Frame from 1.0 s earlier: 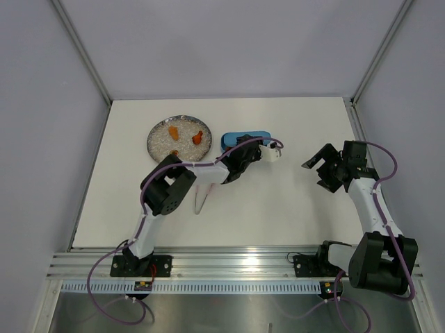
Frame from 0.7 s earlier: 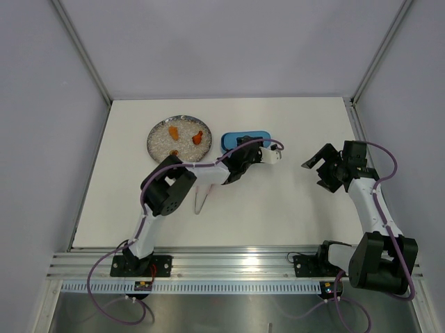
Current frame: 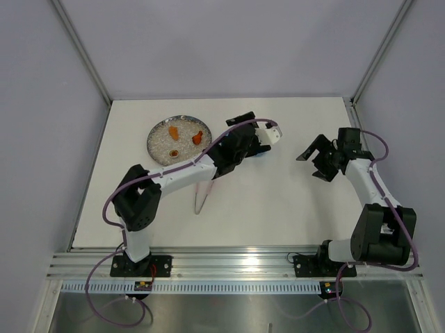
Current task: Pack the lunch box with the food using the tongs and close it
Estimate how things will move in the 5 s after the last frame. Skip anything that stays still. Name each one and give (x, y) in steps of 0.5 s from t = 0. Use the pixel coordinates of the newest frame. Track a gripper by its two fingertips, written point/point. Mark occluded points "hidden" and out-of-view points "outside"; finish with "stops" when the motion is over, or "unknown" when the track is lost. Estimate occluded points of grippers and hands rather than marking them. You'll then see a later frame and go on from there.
robot's left gripper: (240, 118)/(251, 139) (197, 113)/(216, 116) (208, 140)/(210, 140) (214, 144)/(215, 144) (215, 146)/(215, 146) (213, 131)/(213, 131) (226, 139)/(226, 139) (225, 143)/(225, 143) (225, 134)/(225, 134) (222, 144)/(222, 144) (186, 121)/(204, 123)
robot's right gripper: (298, 159)/(313, 173) (273, 147)/(284, 153) (268, 144)/(272, 146) (267, 142)/(267, 142) (263, 141)/(268, 144) (265, 132)/(270, 134) (256, 135)/(256, 135) (258, 139)/(258, 139) (255, 136)/(255, 136) (256, 135)/(263, 137) (287, 127)/(312, 136)

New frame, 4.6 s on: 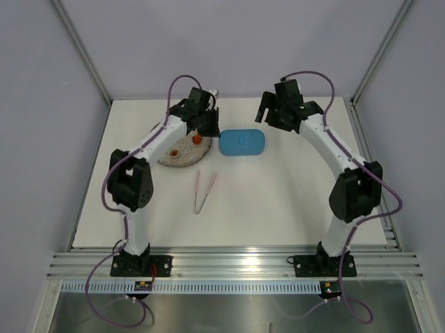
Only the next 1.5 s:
robot's left gripper: (220, 135)/(220, 135) (178, 135)/(199, 137) (165, 170)/(189, 170) (161, 170)/(186, 169)
robot's right gripper: (257, 120)/(276, 126) (292, 144)/(316, 153) (302, 170)/(326, 180) (304, 170)/(328, 181)

